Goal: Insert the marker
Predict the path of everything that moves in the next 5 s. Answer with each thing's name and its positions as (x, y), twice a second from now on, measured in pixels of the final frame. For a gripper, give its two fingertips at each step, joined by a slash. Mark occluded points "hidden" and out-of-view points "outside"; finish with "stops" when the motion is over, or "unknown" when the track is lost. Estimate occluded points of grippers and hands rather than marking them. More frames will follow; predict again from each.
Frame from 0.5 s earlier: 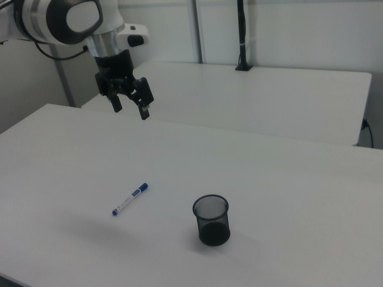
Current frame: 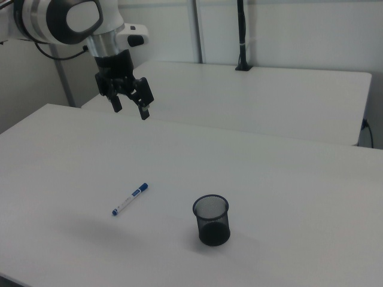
blue and white marker: (130, 199) (130, 199) (130, 199) (130, 199) (130, 199) (130, 200) (138, 186) (152, 159) (195, 146) (209, 168) (215, 190)
gripper: (146, 118)/(121, 111) (147, 120)/(120, 116) (146, 149)/(120, 147) (149, 176)/(130, 170) (150, 185)/(135, 179) (146, 192)/(136, 189) (145, 187)/(141, 186) (163, 150)/(160, 148) (206, 125)/(202, 124) (226, 153)/(221, 152) (222, 170)/(217, 170)

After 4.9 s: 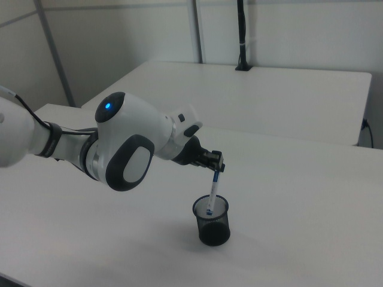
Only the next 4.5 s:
blue and white marker: (214, 188) (217, 194) (219, 200) (221, 206) (218, 213) (214, 221) stops
black mesh pen holder: (212, 220) (212, 223) (213, 226) stops
gripper: (223, 168)/(218, 167) (220, 170)/(215, 170) (219, 180)/(214, 179) (229, 186)/(224, 185) (231, 186)/(220, 183) (231, 172)/(214, 166) (207, 138)/(185, 127) (158, 120)/(137, 109) (147, 125)/(127, 115) (153, 121)/(130, 115)

